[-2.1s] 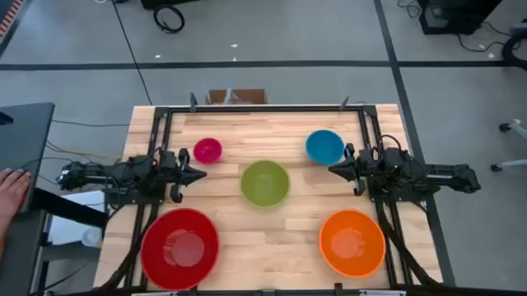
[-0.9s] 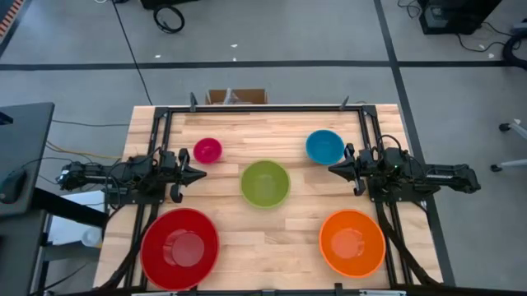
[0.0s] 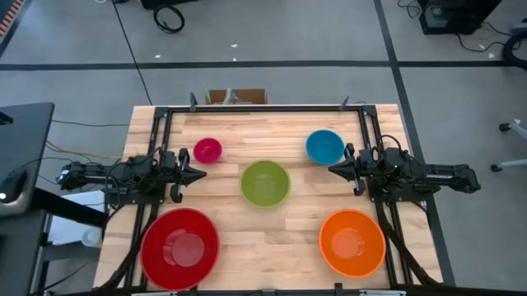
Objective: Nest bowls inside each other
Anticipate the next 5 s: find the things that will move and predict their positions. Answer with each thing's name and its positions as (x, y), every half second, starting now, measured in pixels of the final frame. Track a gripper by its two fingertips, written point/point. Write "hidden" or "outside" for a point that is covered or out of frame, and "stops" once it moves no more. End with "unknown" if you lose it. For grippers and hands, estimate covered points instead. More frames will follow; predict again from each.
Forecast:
orange bowl: (352, 243) (352, 243) (352, 243) (352, 243) (352, 243) (352, 243) (352, 243) (352, 243) (352, 243) (346, 240) (342, 218)
robot's left gripper: (206, 175)/(206, 175) (206, 175)/(206, 175) (206, 173)/(206, 173) (196, 156)/(196, 156) (209, 167)/(209, 167) (209, 162)/(210, 166) (212, 163)/(215, 171) (217, 163)/(221, 171) (220, 159)/(225, 165) (220, 149)/(225, 154) (223, 147)/(228, 152)
robot's right gripper: (329, 170)/(329, 169) (329, 170)/(329, 169) (331, 167)/(331, 166) (339, 133)/(339, 133) (319, 143)/(319, 143) (331, 183)/(333, 180) (352, 213)/(355, 202) (356, 217)/(359, 207) (349, 218)/(350, 215) (352, 215)/(352, 214) (349, 194)/(349, 193)

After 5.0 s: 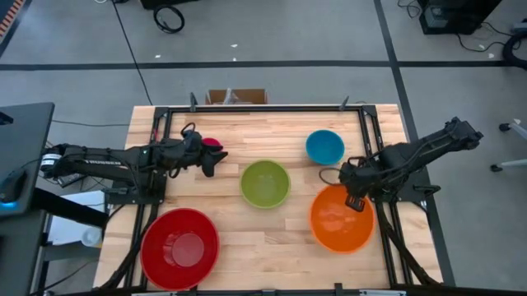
orange bowl: (342, 218) (315, 195) (287, 172) (260, 149) (258, 135) (256, 126) (250, 135) (225, 172) (191, 226) (185, 248) (186, 248)
robot's left gripper: (223, 147)/(228, 152) (224, 140)/(228, 146) (222, 128)/(228, 137) (228, 135)/(235, 147) (220, 120)/(230, 132) (226, 118)/(237, 130) (227, 121)/(229, 122) (213, 151)/(214, 151) (177, 206)/(178, 206) (168, 227)/(171, 230) (167, 223)/(175, 232)
robot's right gripper: (349, 194)/(349, 193) (332, 161)/(333, 160) (307, 146)/(307, 146) (280, 129)/(280, 128) (282, 116)/(283, 115) (279, 111)/(279, 111) (274, 120)/(277, 118) (276, 127)/(275, 117) (289, 125)/(294, 117) (287, 138)/(294, 131) (292, 157)/(300, 150)

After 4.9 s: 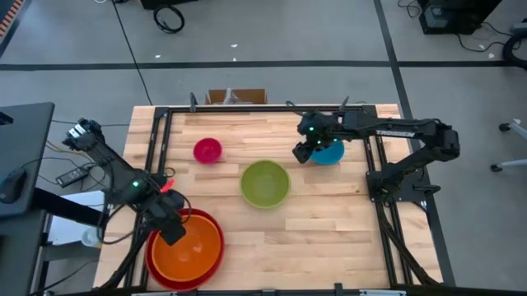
green bowl: (265, 183) (265, 183) (266, 183) (263, 182) (253, 180) (240, 185) (222, 200) (205, 214) (198, 228) (191, 242) (190, 246)
robot's left gripper: (166, 226)/(173, 235) (171, 208)/(179, 217) (182, 213)/(190, 219) (203, 186)/(211, 189) (226, 165)/(233, 171) (226, 162)/(228, 163) (212, 165)/(213, 166) (202, 190)/(202, 191) (190, 218)/(190, 219) (184, 220)/(185, 221) (180, 222)/(184, 229)
robot's right gripper: (294, 154)/(303, 147) (284, 172)/(291, 165) (283, 174)/(289, 169) (273, 174)/(273, 173) (262, 163)/(263, 162) (259, 160)/(260, 159) (258, 146)/(261, 141) (270, 119)/(274, 114) (271, 131)/(275, 127) (272, 131)/(277, 127) (307, 131)/(313, 127)

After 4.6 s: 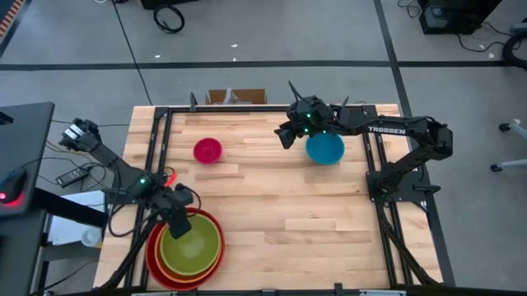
blue bowl: (324, 147) (324, 147) (324, 147) (323, 148) (306, 149) (280, 147) (274, 139) (271, 140) (258, 149) (239, 167) (208, 215)
robot's left gripper: (184, 220)/(185, 222) (183, 219)/(187, 226) (188, 206)/(194, 212) (193, 198)/(200, 203) (203, 177)/(210, 181) (229, 154)/(236, 157) (249, 138)/(255, 143) (252, 133)/(258, 138) (250, 136)/(251, 137) (229, 147)/(229, 148) (193, 196)/(193, 197)
robot's right gripper: (275, 131)/(279, 127) (313, 130)/(319, 126) (336, 135)/(343, 132) (333, 147)/(339, 144) (312, 147)/(312, 147) (286, 141)/(286, 140) (286, 130)/(287, 129) (283, 130)/(283, 130) (276, 139)/(278, 138) (274, 137)/(277, 132) (293, 120)/(298, 116)

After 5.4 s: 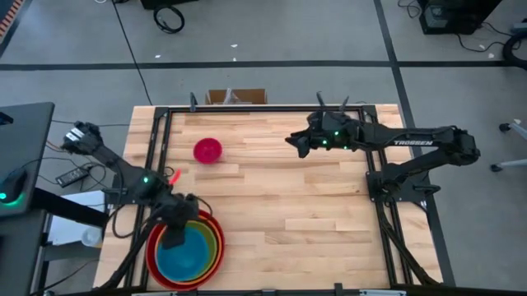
small pink bowl: (207, 150) (207, 150) (207, 150) (207, 150) (207, 150) (207, 150) (207, 150) (208, 152) (193, 180) (181, 215) (178, 236)
robot's left gripper: (185, 234)/(185, 235) (183, 230)/(184, 232) (181, 225)/(185, 233) (186, 179)/(190, 189) (195, 143)/(202, 149) (192, 141)/(198, 146) (199, 143)/(201, 145) (202, 144)/(203, 145) (194, 165)/(194, 166) (183, 198)/(183, 198) (181, 221)/(181, 221)
robot's right gripper: (286, 140)/(291, 136) (280, 150)/(286, 146) (281, 150)/(286, 147) (281, 141)/(287, 139) (281, 137)/(287, 136) (280, 141)/(286, 140) (281, 138)/(287, 138) (282, 136)/(288, 137) (289, 145)/(297, 144) stops

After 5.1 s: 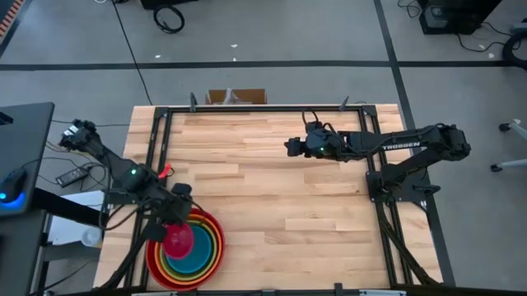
small pink bowl: (177, 240) (180, 247) (187, 246) stops
robot's left gripper: (183, 224)/(183, 224) (187, 232)/(187, 232) (192, 229)/(191, 233) (200, 211)/(197, 220) (232, 146)/(233, 154) (230, 115)/(231, 118) (207, 127)/(207, 127) (194, 141)/(194, 141) (203, 154)/(203, 154) stops
robot's right gripper: (285, 144)/(292, 144) (281, 143)/(288, 144) (282, 141)/(288, 142) (283, 145)/(290, 145) (265, 144)/(267, 141) (284, 117)/(284, 117) (297, 117)/(297, 117) (298, 128)/(298, 128) (312, 144)/(312, 144) (324, 149)/(324, 149) (327, 151)/(327, 151)

